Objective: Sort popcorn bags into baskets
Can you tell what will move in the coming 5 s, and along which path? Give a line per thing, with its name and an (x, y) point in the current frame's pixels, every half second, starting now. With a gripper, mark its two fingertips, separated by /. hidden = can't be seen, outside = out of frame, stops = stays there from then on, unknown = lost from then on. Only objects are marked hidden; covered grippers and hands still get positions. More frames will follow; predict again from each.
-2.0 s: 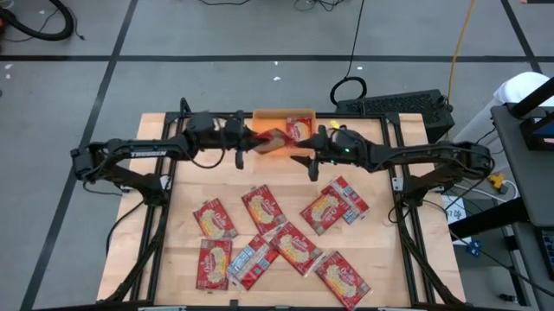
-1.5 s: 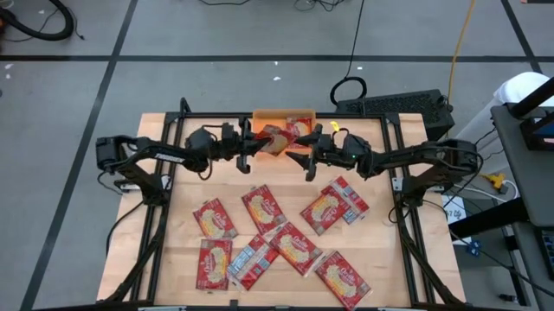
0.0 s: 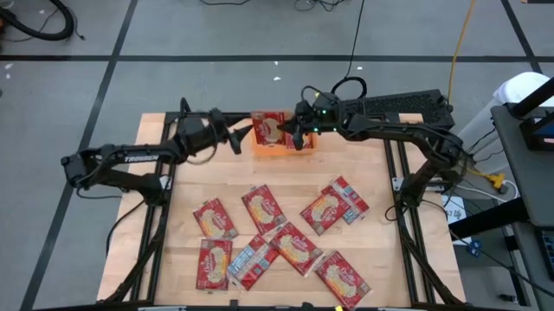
red popcorn bag: (268, 128) (267, 126) (265, 117) (268, 120) (272, 126) (271, 130) stops
robot's left gripper: (247, 115)/(253, 124) (257, 119)/(259, 127) (256, 113)/(257, 114) (264, 117)/(265, 117) (265, 124)/(266, 125) (261, 123)/(264, 126) (256, 115)/(262, 122) (265, 127)/(268, 133) (258, 180)/(259, 186) (244, 190)/(248, 204) (248, 194)/(249, 202)
robot's right gripper: (278, 126)/(278, 125) (276, 124)/(276, 124) (282, 119)/(285, 114) (303, 133)/(308, 124) (310, 142)/(314, 132) (310, 142)/(314, 133) (310, 142)/(314, 133) (304, 154)/(308, 145) (300, 178)/(302, 167) (297, 197)/(297, 187) (293, 200)/(293, 189)

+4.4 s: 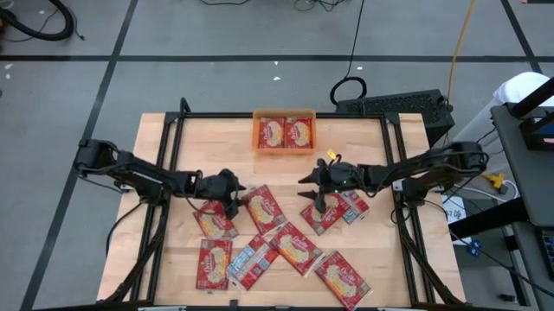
red popcorn bag: (264, 210) (269, 205) (275, 201) (279, 196) (278, 191) (278, 186) (277, 178) (276, 171) (265, 155) (255, 140) (265, 137)
robot's left gripper: (246, 189)/(249, 202) (245, 193)/(247, 204) (256, 189)/(256, 189) (264, 179)/(264, 180) (268, 178)/(268, 178) (268, 171)/(268, 172) (259, 158)/(261, 166) (272, 152)/(275, 166) (267, 149)/(268, 151) (242, 137)/(243, 138) (246, 134)/(247, 135)
robot's right gripper: (297, 193)/(298, 183) (293, 200)/(293, 189) (293, 190)/(296, 181) (293, 194)/(296, 183) (287, 196)/(289, 186) (289, 186)/(289, 185) (295, 184)/(295, 184) (287, 169)/(287, 168) (289, 160)/(290, 156) (283, 161)/(287, 153) (280, 160)/(281, 149)

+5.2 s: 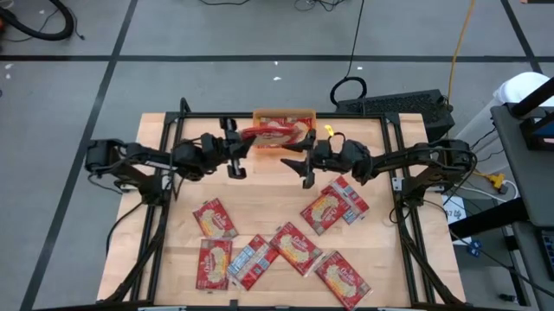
red popcorn bag: (269, 136) (276, 138) (280, 143) (281, 147) (282, 155) (282, 170) (281, 172) (279, 164) (280, 155) (280, 142) (284, 140)
robot's left gripper: (256, 134)/(256, 136) (263, 137)/(263, 139) (263, 142)/(263, 145) (264, 141)/(264, 144) (266, 138)/(268, 151) (268, 155)/(269, 171) (278, 170)/(277, 179) (273, 161)/(273, 162) (272, 150)/(272, 151) (267, 138)/(267, 139) (273, 139)/(273, 140)
robot's right gripper: (282, 159)/(282, 147) (285, 153)/(285, 148) (286, 154)/(286, 143) (286, 152)/(287, 145) (284, 160)/(284, 159) (292, 176)/(292, 176) (292, 179)/(292, 178) (292, 176)/(293, 170) (289, 168)/(291, 160) (292, 154)/(294, 144) (294, 147)/(295, 143)

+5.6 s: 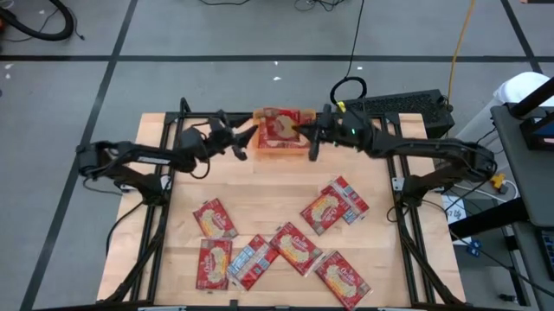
red popcorn bag: (282, 124) (289, 124) (295, 124) (301, 124) (298, 129) stops
red popcorn bag: (216, 221) (216, 221) (216, 221) (216, 221) (216, 221) (216, 221) (216, 221) (216, 221) (216, 221) (215, 219) (242, 183)
robot's left gripper: (253, 116)/(259, 126) (252, 136)/(256, 145) (254, 141)/(256, 149) (253, 139)/(256, 147) (253, 141)/(256, 148) (254, 168)/(256, 175) (235, 191)/(238, 200) (212, 191)/(217, 205) (213, 194)/(216, 204) (220, 197)/(220, 198) (241, 164)/(241, 164)
robot's right gripper: (294, 125)/(295, 124) (303, 112)/(303, 111) (305, 123)/(305, 123) (307, 124)/(309, 122) (305, 123)/(309, 118) (290, 165)/(290, 157) (292, 185)/(291, 176) (296, 183)/(295, 174) (296, 183)/(295, 174) (295, 181)/(295, 172) (294, 171)/(295, 162)

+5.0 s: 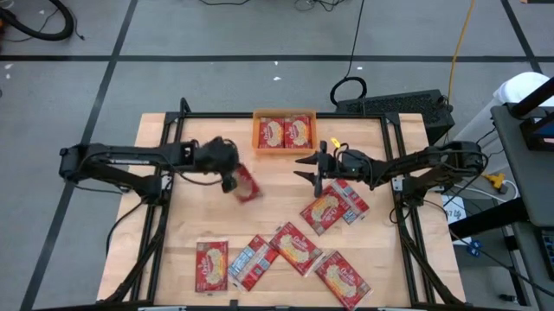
red popcorn bag: (242, 183) (250, 173) (257, 164) (264, 154) (268, 162) (272, 170) (273, 169) (272, 161) (271, 153) (274, 149) (279, 150)
robot's left gripper: (241, 164)/(241, 164) (254, 138)/(254, 138) (256, 134)/(256, 134) (256, 134)/(256, 134) (249, 138)/(251, 143) (262, 150)/(263, 164) (280, 167)/(280, 177) (278, 164)/(278, 166) (264, 147)/(264, 149) (267, 143)/(267, 145) (273, 145)/(273, 147)
robot's right gripper: (294, 171)/(295, 162) (289, 171)/(292, 159) (278, 176)/(280, 163) (266, 167)/(270, 157) (273, 168)/(273, 167) (291, 177)/(291, 177) (293, 179)/(293, 179) (292, 173)/(292, 171) (287, 170)/(289, 158) (286, 160)/(288, 149) (287, 156)/(288, 149)

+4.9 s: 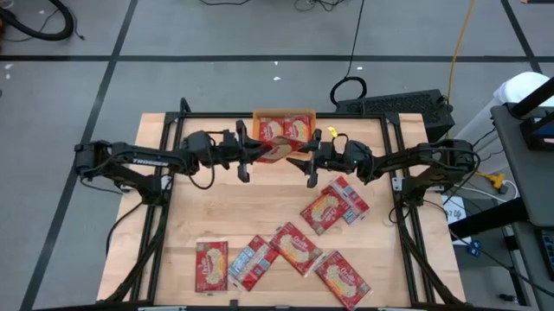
red popcorn bag: (279, 149) (280, 151) (281, 149) (280, 157) (279, 164) (276, 156) (270, 130) (270, 126) (271, 128) stops
robot's left gripper: (272, 144)/(272, 146) (270, 144)/(271, 148) (258, 144)/(260, 153) (267, 152)/(268, 159) (269, 159)/(269, 160) (266, 150)/(266, 150) (256, 119)/(256, 119) (262, 123)/(262, 123) (262, 126)/(263, 127) (257, 121)/(260, 124) (258, 121)/(262, 126)
robot's right gripper: (287, 157)/(288, 148) (287, 153)/(287, 152) (288, 154)/(288, 153) (289, 163)/(289, 163) (289, 165)/(289, 165) (294, 162)/(295, 158) (306, 163)/(307, 155) (311, 162)/(312, 155) stops

